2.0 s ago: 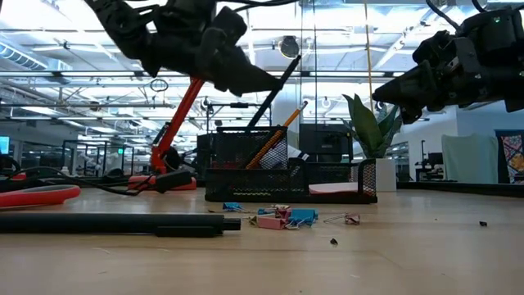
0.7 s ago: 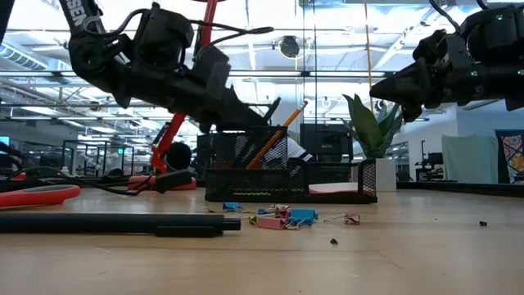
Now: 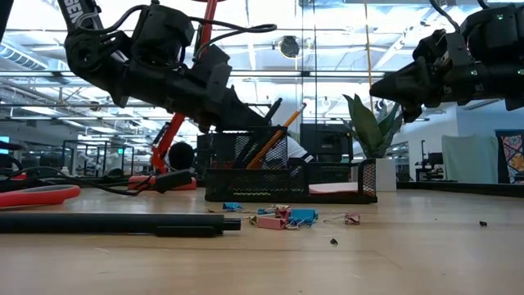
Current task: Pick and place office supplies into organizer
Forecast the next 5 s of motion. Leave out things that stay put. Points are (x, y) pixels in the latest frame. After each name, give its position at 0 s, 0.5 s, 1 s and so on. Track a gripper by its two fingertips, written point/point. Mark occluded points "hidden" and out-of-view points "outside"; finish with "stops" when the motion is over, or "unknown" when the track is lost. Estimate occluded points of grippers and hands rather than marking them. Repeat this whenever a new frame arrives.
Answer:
black pen: (257, 133) (261, 147) stops
robot's left gripper: (262, 134)/(263, 134) (265, 127)/(267, 124) (261, 67)/(263, 62) outside (160, 4)/(159, 3) (128, 103)/(126, 102) (138, 141)/(133, 141) (140, 140)/(101, 133) (128, 183)/(75, 183) (123, 235)/(76, 253) (144, 244)/(117, 257)

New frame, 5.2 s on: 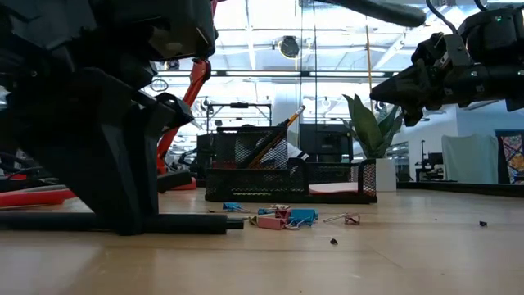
black pen: (119, 223) (141, 150) hidden (274, 33) (266, 79) (265, 116) (263, 138) (261, 149) stops
robot's left gripper: (133, 264)/(117, 272) (166, 153)/(161, 154) outside (282, 9)/(282, 9) (271, 75)/(271, 75) (270, 115)/(270, 115) (268, 124)/(268, 124) (270, 109)/(272, 108) outside (129, 73)/(129, 72) (123, 112)/(123, 112)
robot's right gripper: (372, 115)/(371, 119) (373, 116)/(371, 119) (373, 117)/(371, 120) (373, 116)/(371, 120) (372, 115)/(371, 118) (372, 114)/(371, 117) (372, 114)/(371, 117) (372, 114)/(371, 117) (375, 112)/(373, 116) (377, 107)/(375, 111) (386, 51)/(380, 56)

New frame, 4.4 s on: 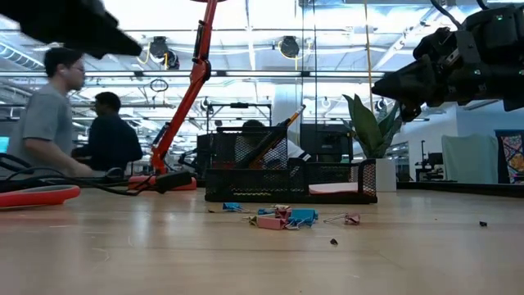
robot's left gripper: (141, 49)/(141, 49) (120, 115)/(120, 115) (133, 85)/(133, 85) (110, 42)/(111, 41) (110, 43)/(111, 42) (107, 54)/(104, 50) (54, 130)/(53, 130) outside outside outside outside
robot's right gripper: (375, 110)/(373, 113) (387, 61)/(382, 65) (336, 38)/(328, 45) (247, 33)/(232, 48) (168, 27)/(157, 47) (150, 48)/(143, 62) (252, 22)/(250, 23) (339, 36)/(339, 36) (365, 27)/(365, 27) stops

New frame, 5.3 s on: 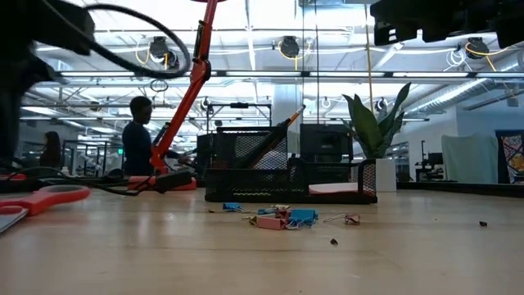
red-handled scissors: (33, 205) (33, 205) (41, 217) (51, 231) (75, 232) (135, 233) (141, 218) stops
robot's left gripper: (9, 154)/(8, 154) (15, 203)/(15, 203) (15, 208)/(15, 208) outside outside (137, 242)/(136, 241) (171, 213)/(170, 213) outside (166, 50)/(166, 50) (164, 14)/(164, 14) (148, 12)/(147, 12)
robot's right gripper: (365, 23)/(365, 24) (365, 22)/(365, 22) (365, 20)/(365, 20) (366, 23)/(366, 23) (365, 21)/(365, 21) (365, 20)/(365, 20) (365, 21)/(365, 21) (365, 20)/(365, 20) (320, 18)/(317, 21) (228, 41)/(224, 76) (138, 85)/(162, 128)

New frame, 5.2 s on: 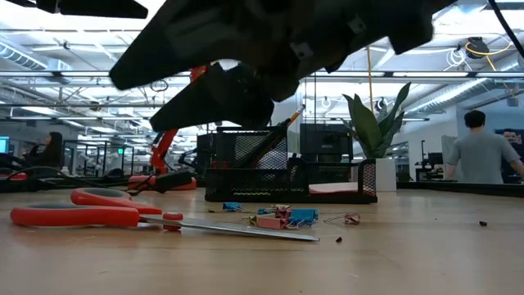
red-handled scissors: (138, 217) (138, 217) (138, 217) (135, 215) (133, 214) (131, 212) (131, 212) (126, 205) (124, 139) (140, 32) (179, 9)
pink binder clip: (272, 222) (272, 222) (272, 222) (272, 221) (271, 220) (271, 220) (271, 220) (266, 216) stops
blue binder clip: (302, 217) (302, 217) (302, 217) (306, 216) (310, 215) stops
robot's left gripper: (148, 13)/(148, 13) (147, 16)/(147, 16) (150, 21)/(150, 21) (150, 21)/(150, 21) (148, 27)/(148, 27) (154, 34)/(154, 34) (154, 39)/(154, 39) (154, 40)/(154, 40) (148, 37)/(148, 37) (138, 32)/(138, 32) (131, 33)/(131, 33)
robot's right gripper: (111, 100)/(149, 138) (108, 187)/(162, 184) (109, 208)/(162, 197) (164, 233)/(196, 197) (87, 192)/(135, 176) (96, 186)/(147, 179) (95, 237)/(146, 218) (105, 229)/(120, 225) (96, 148)/(111, 151) (114, 17)/(125, 30) (193, 16)/(198, 23)

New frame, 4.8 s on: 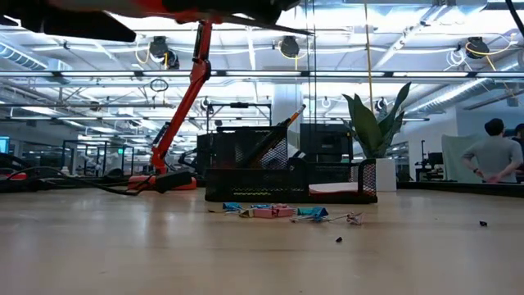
red-handled scissors: (160, 8) (208, 9) (229, 25) (208, 60) (195, 88) (199, 100) (201, 106) (198, 103) (198, 103) (201, 122) (204, 142)
robot's left gripper: (136, 36)/(136, 36) (129, 31)/(129, 31) (135, 36)/(135, 36) (132, 43)/(132, 43) (131, 47)/(131, 47) (132, 46)/(132, 46) (126, 66)/(126, 66) (153, 95)/(154, 95) (180, 96)/(180, 96) (196, 89)/(197, 89) (192, 89)/(192, 89)
robot's right gripper: (168, 26)/(175, 33) (231, 1)/(234, 10) (228, 17)/(230, 26) (194, 70)/(198, 76) (191, 94)/(196, 98) (192, 105)/(199, 106) (195, 112)/(202, 113) (192, 104)/(199, 106) (194, 111)/(201, 112) (199, 112)/(213, 115) (201, 105)/(214, 107)

